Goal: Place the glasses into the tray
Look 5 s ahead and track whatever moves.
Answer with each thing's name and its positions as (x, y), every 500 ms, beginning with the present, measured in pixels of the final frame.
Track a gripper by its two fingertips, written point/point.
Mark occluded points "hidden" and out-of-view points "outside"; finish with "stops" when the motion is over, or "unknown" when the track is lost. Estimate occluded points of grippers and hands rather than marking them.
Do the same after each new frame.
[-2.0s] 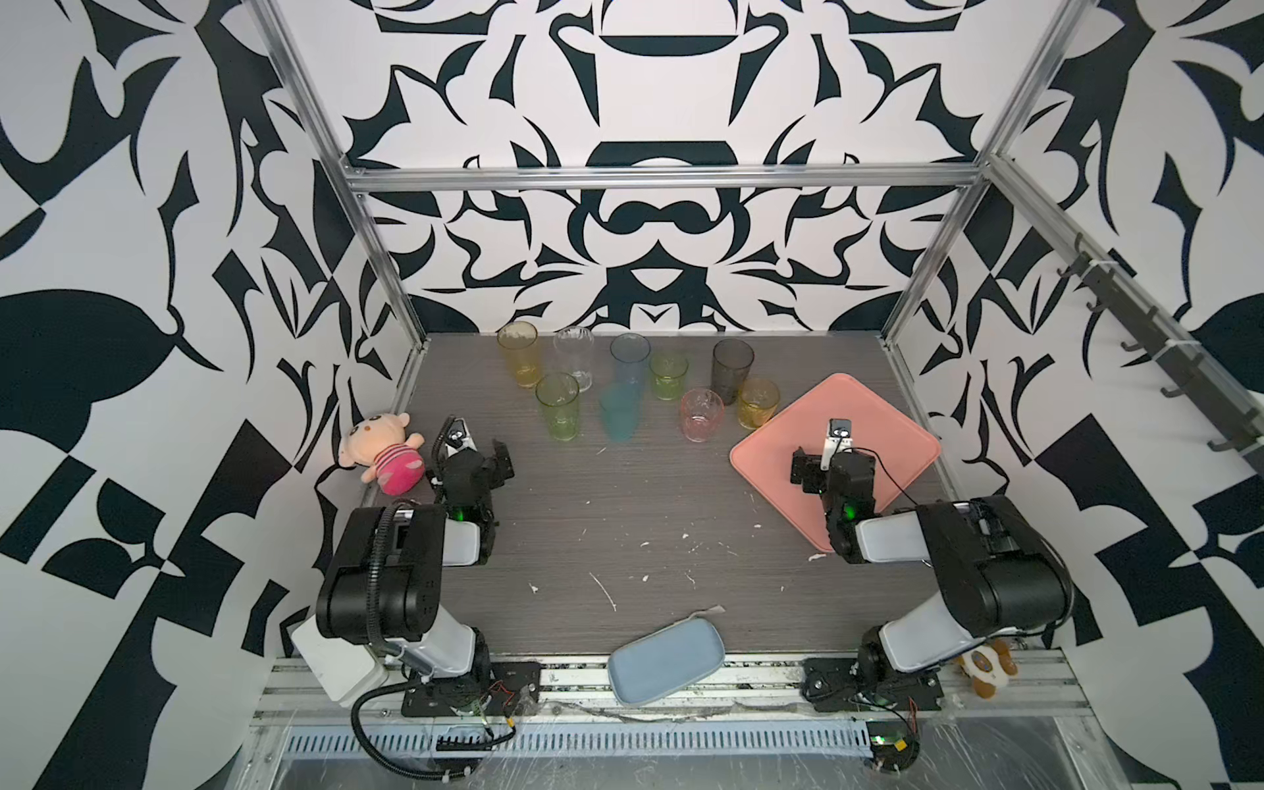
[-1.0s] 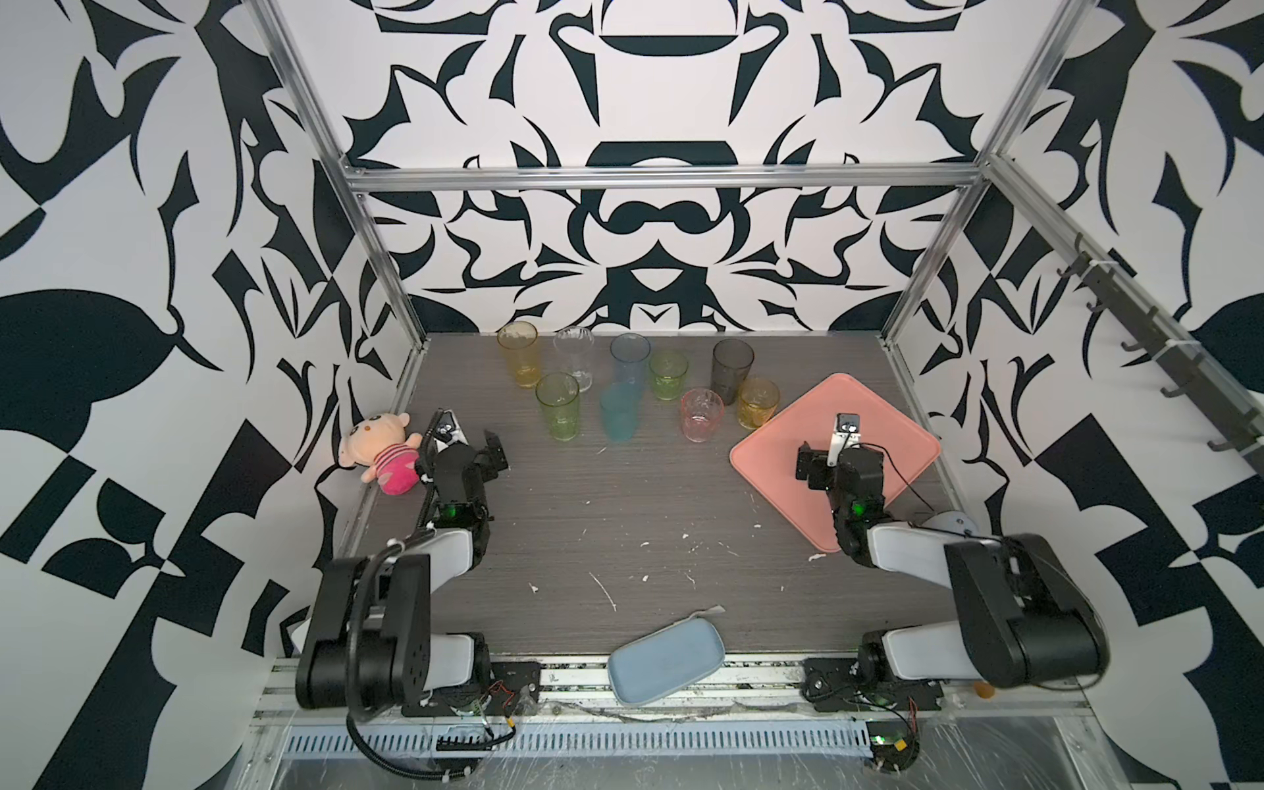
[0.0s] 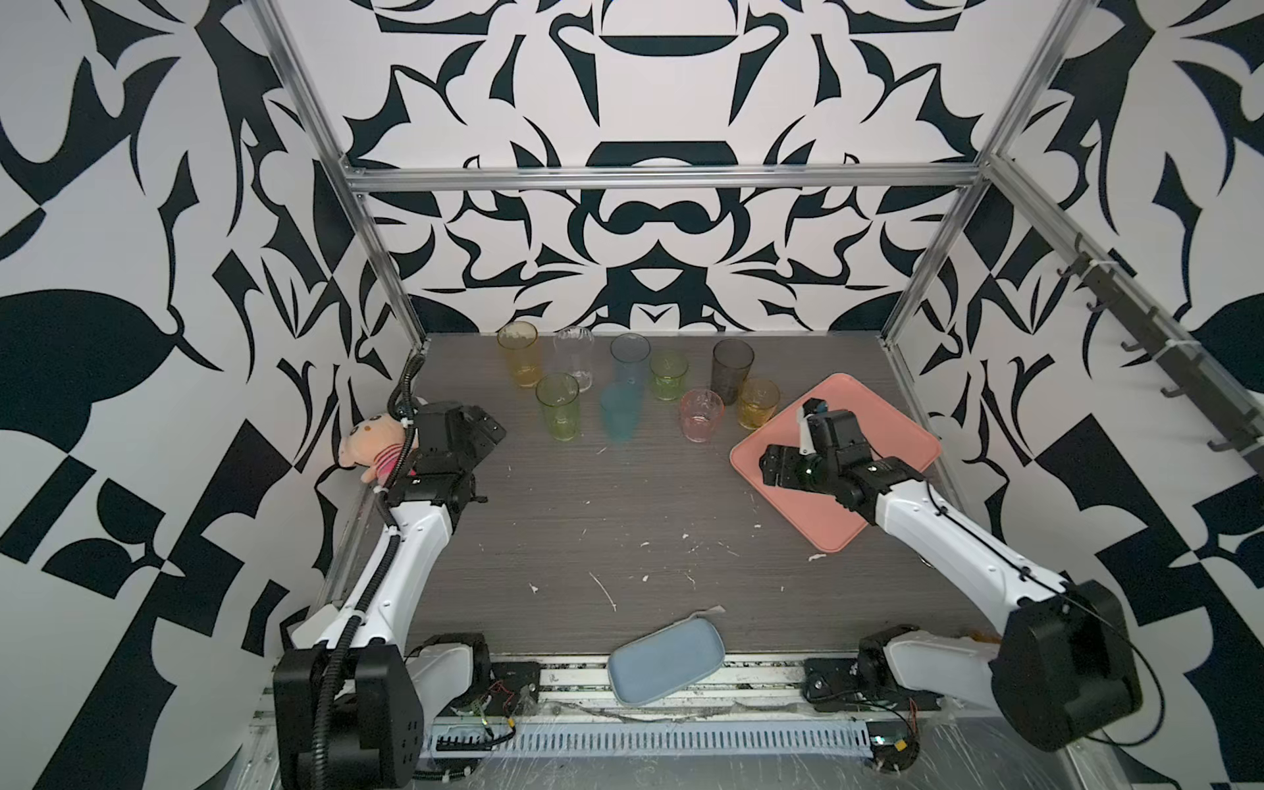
pink tray: (835, 460) (835, 460) (835, 461) (831, 466) (812, 477) (776, 490) (733, 498) (719, 502) stops
robot's left gripper: (447, 453)/(486, 417) (470, 454)/(507, 420) (473, 453)/(510, 420) (474, 452)/(511, 419) (473, 453)/(511, 420) (471, 452)/(509, 419) (470, 456)/(508, 423) (471, 465)/(509, 433) (497, 471)/(538, 444) (558, 482)/(601, 465) (601, 493)/(636, 483)
robot's right gripper: (761, 463)/(803, 469) (760, 494)/(798, 497) (762, 504)/(785, 505) (757, 507)/(766, 506) (730, 501)/(733, 501) (683, 499)/(684, 499) (636, 504)/(637, 504) (614, 511)/(628, 508) (644, 447)/(662, 441) (706, 432)/(725, 429) (719, 437)/(739, 436)

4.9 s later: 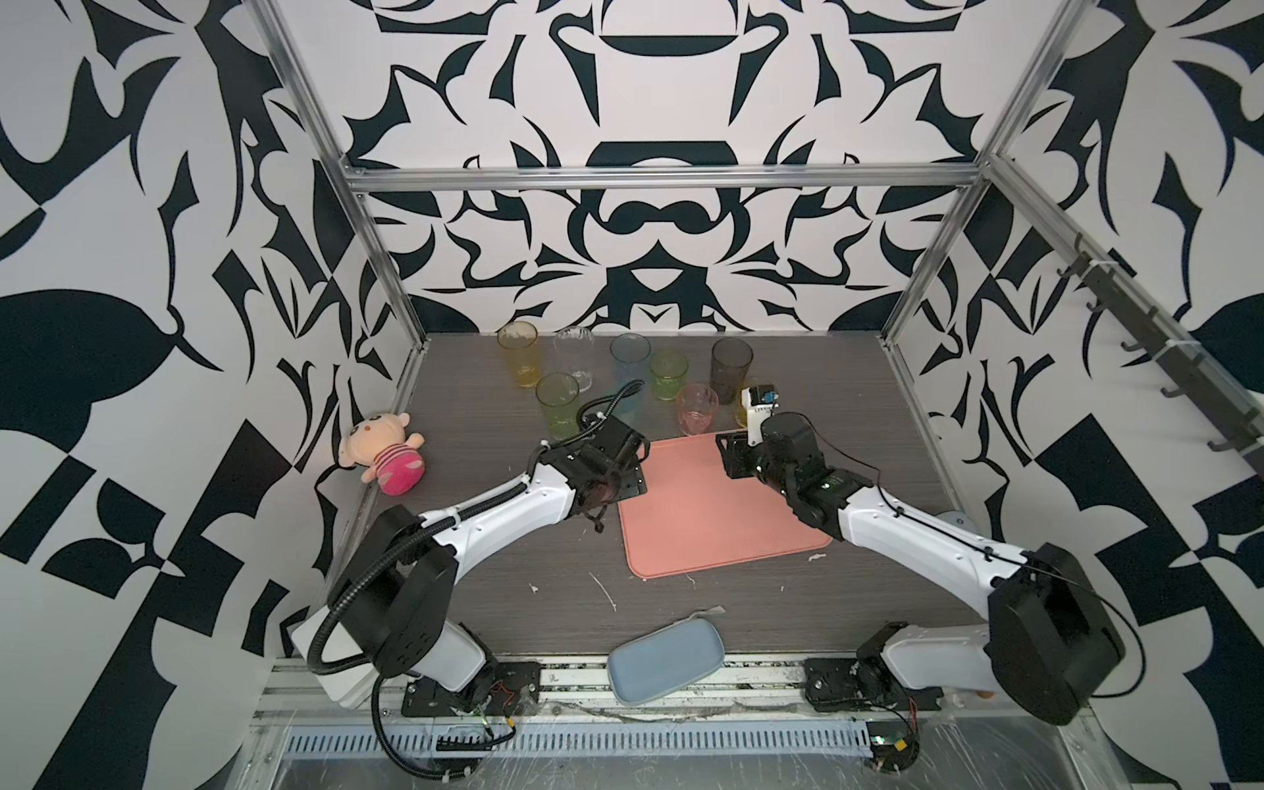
pink tray: (719, 502) (719, 502) (719, 502) (719, 502) (700, 506) (684, 512) (673, 517) stops
robot's left gripper: (597, 488)/(636, 477) (607, 503)/(633, 496) (614, 509)/(629, 505) (620, 516)/(626, 514) (607, 515)/(609, 514) (583, 524)/(585, 524) (569, 521)/(571, 521) (554, 512)/(575, 509) (527, 463)/(559, 452) (499, 410)/(532, 392) (509, 400)/(538, 382)

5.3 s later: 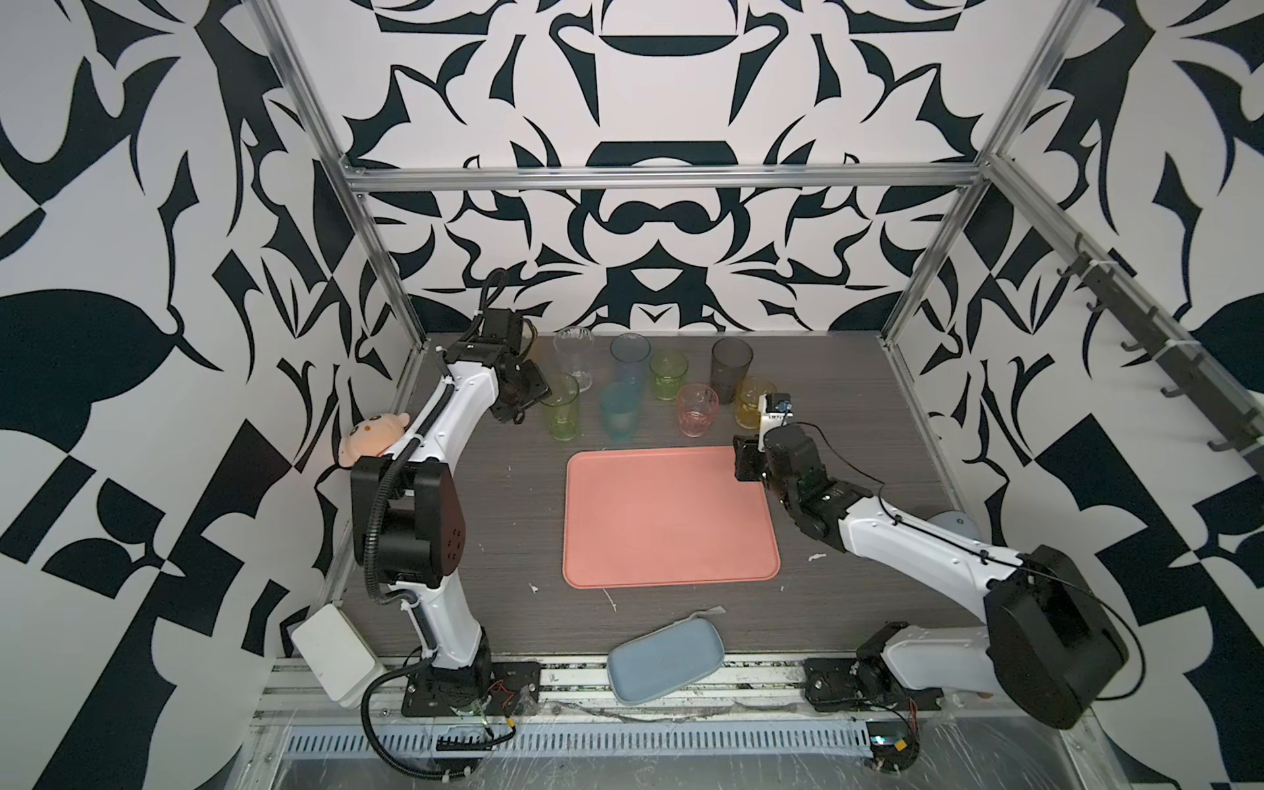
tall green glass: (559, 407) (559, 407) (558, 407) (554, 412) (548, 420) (563, 433) (577, 448) (583, 455) stops
robot's left gripper: (518, 407)/(543, 392) (527, 411)/(542, 403) (532, 408)/(539, 405) (528, 413)/(531, 412) (521, 418)/(525, 417) (538, 433)/(541, 432) (555, 443)/(558, 442) (558, 446)/(562, 445) (568, 444)/(571, 443) (566, 441)/(574, 440) (562, 432)/(583, 430)

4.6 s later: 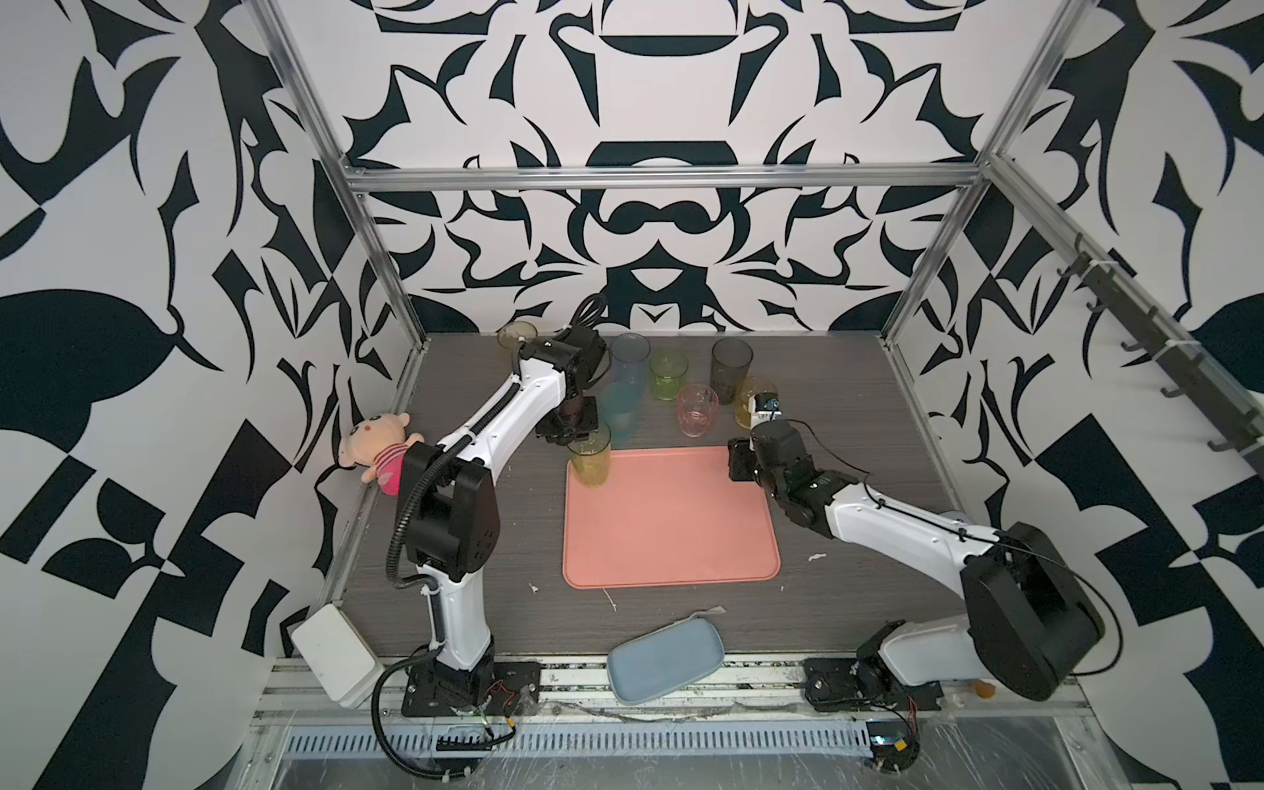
robot's left gripper: (563, 440)/(577, 439) (562, 427)/(585, 425) (538, 391)/(565, 385) (480, 359)/(507, 345) (471, 344)/(495, 328) (484, 347)/(505, 334) (490, 350)/(507, 340) (495, 347)/(505, 341) (498, 347)/(503, 344) (495, 354)/(498, 352) (478, 351)/(481, 349)

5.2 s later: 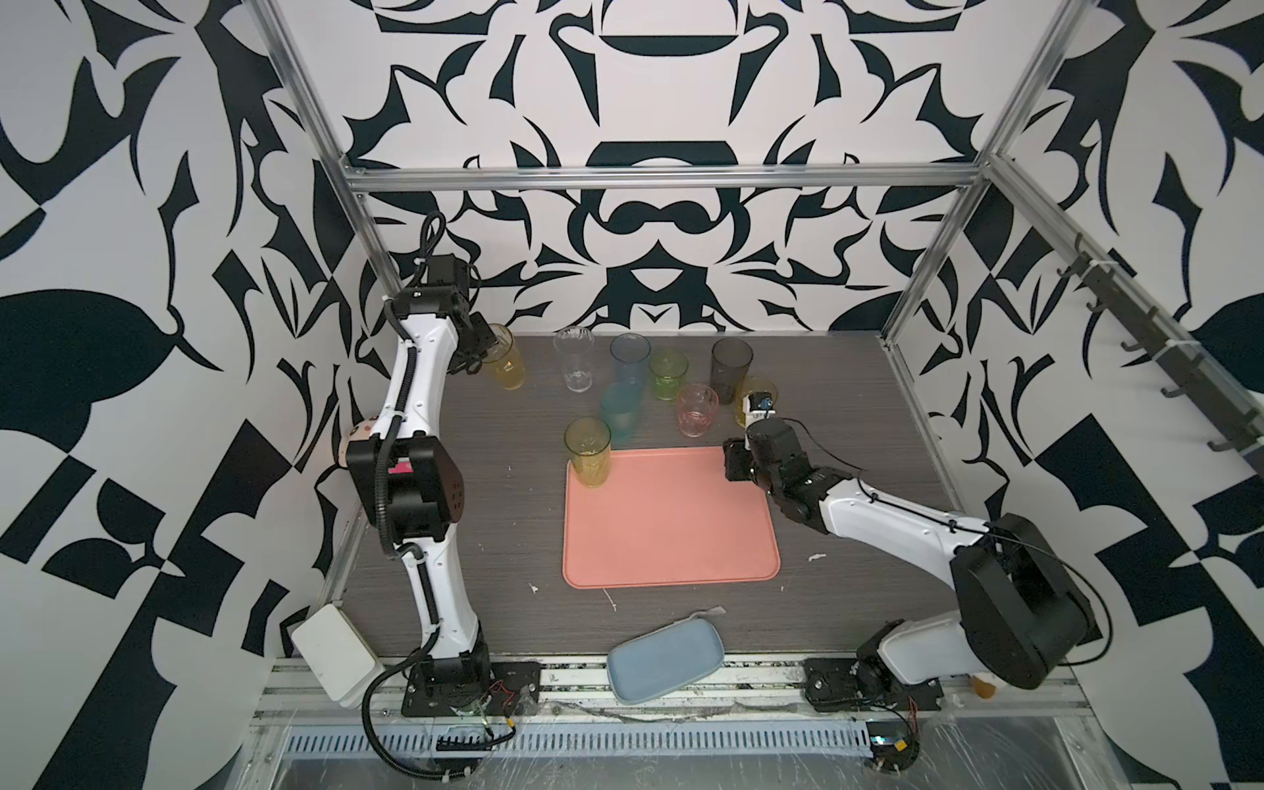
tall amber glass: (502, 357) (508, 395) (519, 444) (542, 490) (566, 494) (580, 492) stops
robot's left gripper: (471, 357)/(474, 355) (476, 390)/(479, 389) (488, 435)/(493, 434) (513, 479)/(517, 478) (540, 487)/(544, 486) (553, 483)/(557, 482) (563, 489)/(567, 488) (567, 485)/(570, 484) (566, 484)/(570, 484) (562, 484)/(577, 482) (561, 461)/(584, 458)

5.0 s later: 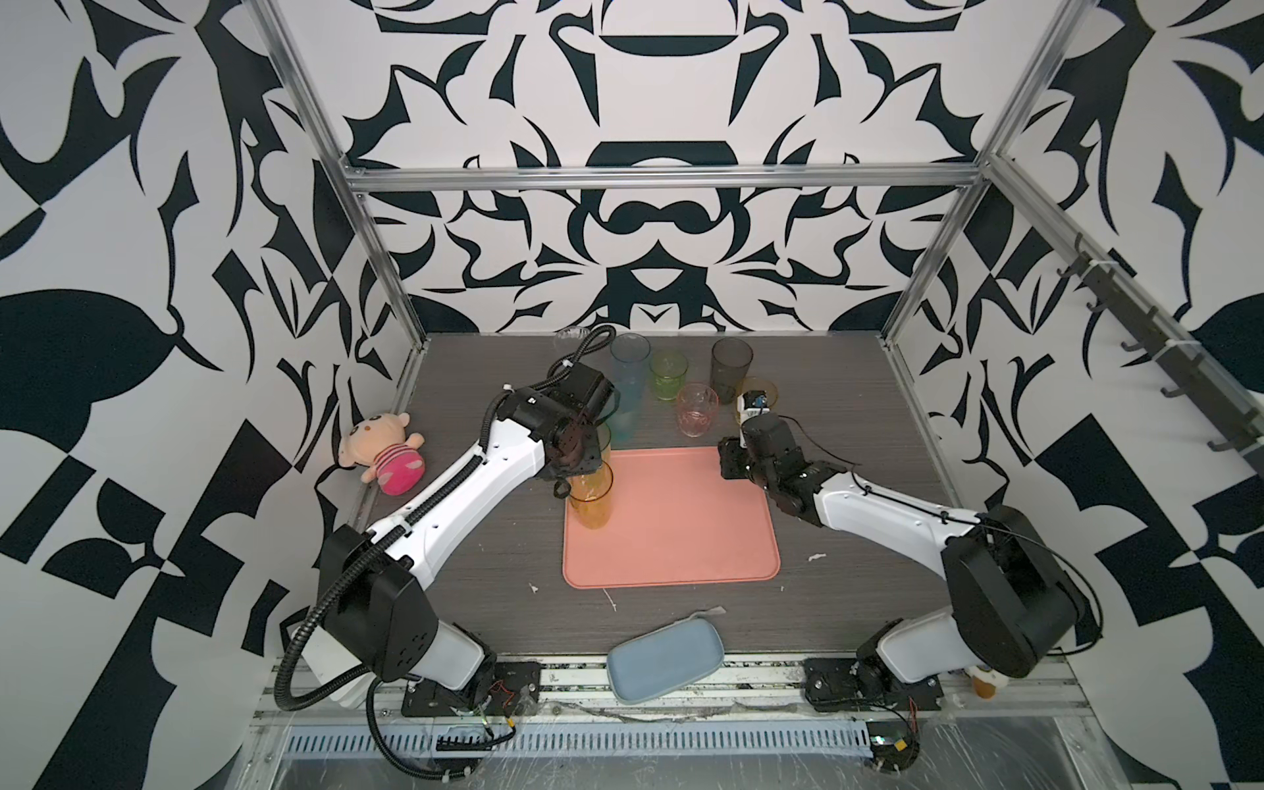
tall clear glass: (575, 359) (575, 359) (575, 359) (575, 359) (575, 359) (575, 359) (575, 359) (575, 359) (579, 355) (568, 357) (545, 360)
robot's left gripper: (562, 464)/(584, 461) (543, 410)/(575, 405) (525, 373)/(564, 364) (542, 357)/(579, 345) (532, 346)/(565, 330) (539, 346)/(565, 331) (547, 351)/(565, 339) (552, 355)/(562, 348) (553, 354)/(557, 351) (544, 361)/(547, 359) (519, 356)/(522, 354)

